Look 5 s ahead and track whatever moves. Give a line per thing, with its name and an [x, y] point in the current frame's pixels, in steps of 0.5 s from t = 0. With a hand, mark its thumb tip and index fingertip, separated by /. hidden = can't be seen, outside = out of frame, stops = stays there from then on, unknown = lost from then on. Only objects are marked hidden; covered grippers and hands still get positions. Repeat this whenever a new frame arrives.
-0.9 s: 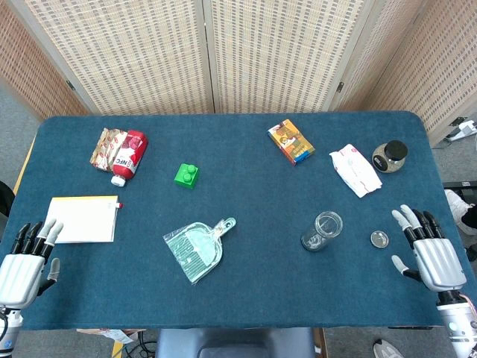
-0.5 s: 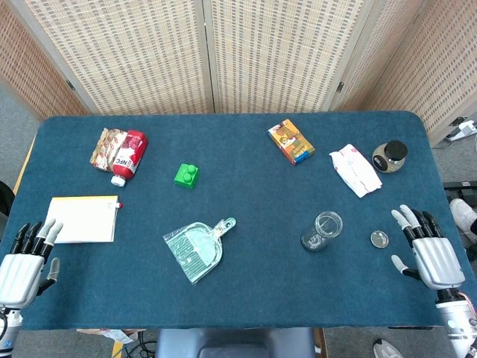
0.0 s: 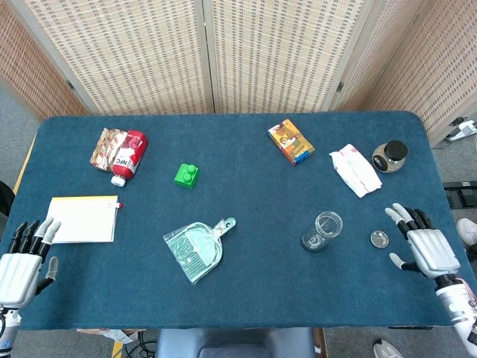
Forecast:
right hand: [391, 254]/[387, 210] [391, 245]/[386, 220] [388, 243]/[384, 232] [389, 244]/[386, 237] [394, 245]/[391, 237] [391, 242]/[389, 234] [388, 242]/[385, 235] [385, 242]/[381, 236] [383, 242]/[380, 237] [380, 242]/[379, 237] [381, 236]/[380, 232]

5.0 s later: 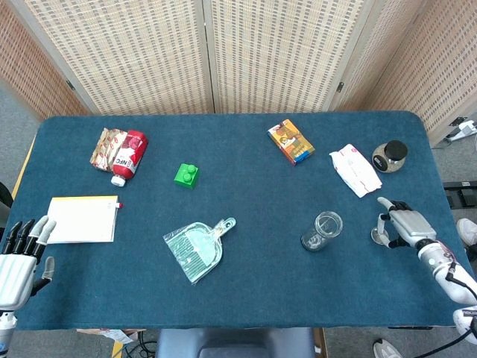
small round metal strainer lid: [379, 236] [381, 226] [364, 218] [346, 216] [333, 219] [333, 220] [333, 221] [329, 223] stops
left hand: [51, 259]/[54, 222] [51, 259]/[54, 222] [48, 258]/[51, 222] [43, 259]/[45, 221] [41, 259]/[43, 221] [41, 260]/[43, 221] [40, 260]/[42, 221] [39, 260]/[41, 221] [44, 259]/[47, 221] [51, 256]/[55, 219] [54, 256]/[59, 219]
right hand: [381, 236]/[380, 232] [382, 227]/[382, 223] [366, 218]/[365, 214] [347, 216]/[346, 212] [334, 219]/[333, 215] [335, 220]/[333, 216] [334, 221]/[333, 217] [337, 222]/[326, 202] [371, 227]/[361, 184] [405, 247]/[404, 202] [414, 257]/[418, 213]

